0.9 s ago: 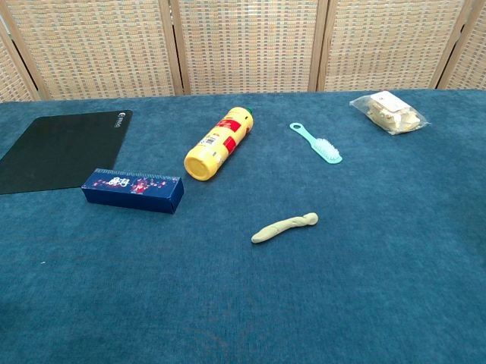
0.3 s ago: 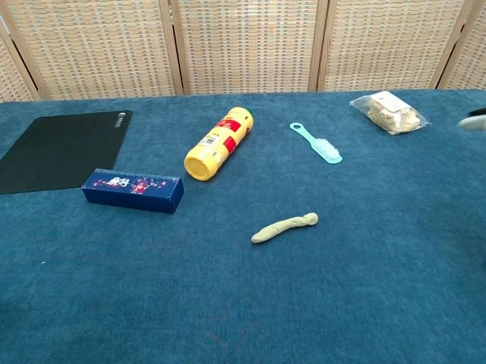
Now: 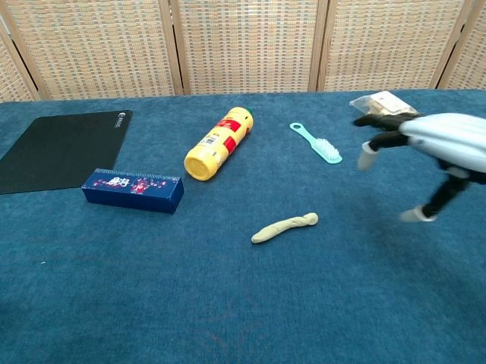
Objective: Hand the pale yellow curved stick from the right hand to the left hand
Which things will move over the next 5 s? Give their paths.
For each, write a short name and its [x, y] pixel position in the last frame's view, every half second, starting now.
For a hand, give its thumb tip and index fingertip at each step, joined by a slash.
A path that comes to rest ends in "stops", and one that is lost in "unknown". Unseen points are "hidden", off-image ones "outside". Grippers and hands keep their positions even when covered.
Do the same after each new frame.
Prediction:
pale yellow curved stick: [284, 226] [284, 226] [284, 225] [284, 227] [286, 227] [282, 223] [266, 188] [244, 162] [235, 162] [225, 158] [226, 157]
left robot hand: outside outside outside outside outside outside outside [46, 165]/[89, 83] [142, 169]/[179, 112] [174, 169]/[203, 124] [185, 165]/[207, 133]
right robot hand: [402, 218]/[363, 168] [309, 227]/[294, 204] [298, 224]/[288, 207] [299, 229]/[291, 217] [299, 227]/[293, 219] [294, 219]/[289, 213] [280, 187]/[277, 182] [260, 162]/[258, 160] [249, 162]/[247, 158] [236, 158]/[234, 155] [236, 155]/[235, 152]

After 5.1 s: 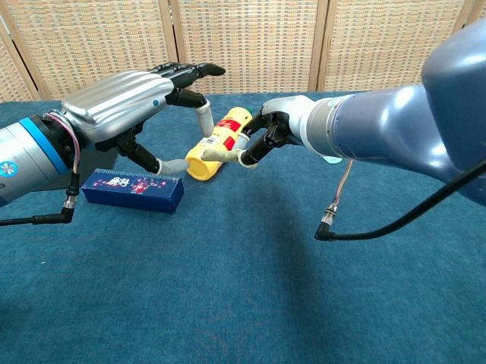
pale yellow curved stick: [227, 156] [230, 154] [233, 156] [236, 156] [241, 157] [239, 157] [241, 157] [241, 156] [241, 156] [241, 155] [238, 152]
left robot hand: [187, 164]/[208, 135] [192, 161]/[211, 137] [199, 162]/[216, 141] [209, 165]/[224, 146] [219, 165]/[233, 147] [222, 162]/[233, 147] [226, 164]/[237, 146] [231, 162]/[239, 146] [233, 162]/[238, 147] [234, 159]/[238, 144] [224, 156]/[226, 144]
right robot hand: [237, 155]/[235, 151] [240, 154]/[238, 150] [242, 156]/[239, 152] [243, 156]/[241, 153] [244, 156]/[241, 153] [244, 156]/[241, 153] [243, 156]/[241, 153] [243, 155]/[241, 152] [243, 155]/[241, 152] [244, 155]/[241, 152] [260, 150]/[256, 146]

